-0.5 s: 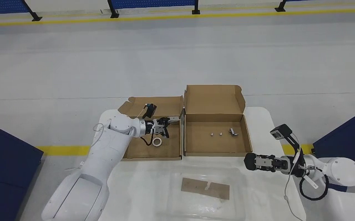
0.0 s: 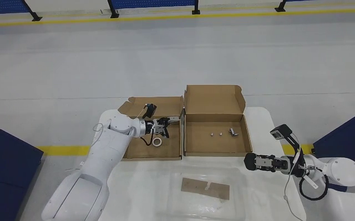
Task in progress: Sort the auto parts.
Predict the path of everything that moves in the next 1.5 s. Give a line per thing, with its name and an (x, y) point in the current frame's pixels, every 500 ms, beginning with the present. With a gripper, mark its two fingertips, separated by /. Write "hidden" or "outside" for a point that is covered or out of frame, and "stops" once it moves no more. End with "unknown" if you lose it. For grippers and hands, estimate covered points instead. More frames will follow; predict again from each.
robot's left gripper: (168, 134)/(178, 118) (171, 130)/(178, 113) (168, 129)/(167, 112) (161, 136)/(157, 120)

